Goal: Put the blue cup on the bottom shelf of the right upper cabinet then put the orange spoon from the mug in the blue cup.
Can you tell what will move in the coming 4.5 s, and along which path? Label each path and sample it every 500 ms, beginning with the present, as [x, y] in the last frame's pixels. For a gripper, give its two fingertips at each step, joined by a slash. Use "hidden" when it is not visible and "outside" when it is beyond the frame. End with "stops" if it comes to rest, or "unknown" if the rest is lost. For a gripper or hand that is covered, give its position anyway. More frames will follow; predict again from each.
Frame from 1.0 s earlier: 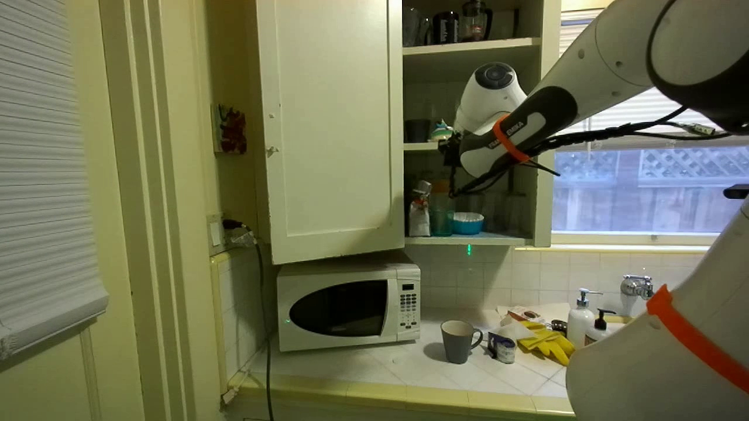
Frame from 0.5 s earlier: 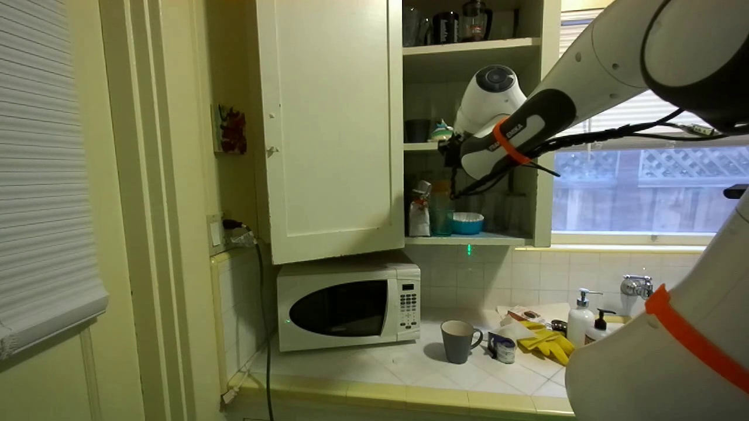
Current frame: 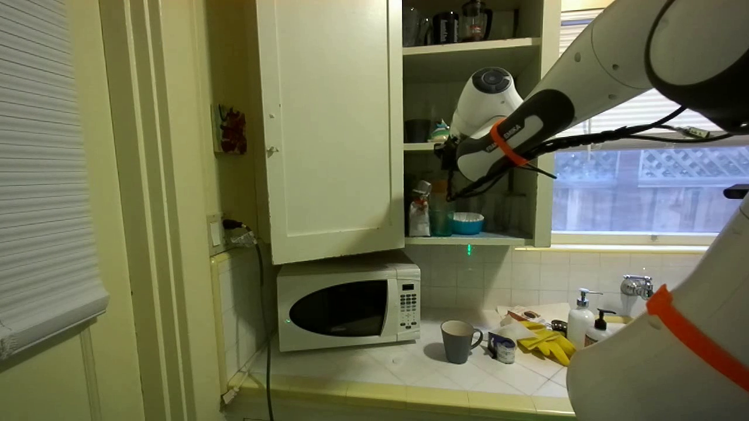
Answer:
gripper: [453, 166]/[449, 166] [451, 167]/[448, 167] [450, 161]/[446, 160] [453, 149]/[450, 149] [463, 148]/[460, 147] [463, 154]/[459, 154] [460, 160]/[457, 159] [463, 161]/[446, 158] [467, 163]/[439, 158] [477, 174]/[448, 170]

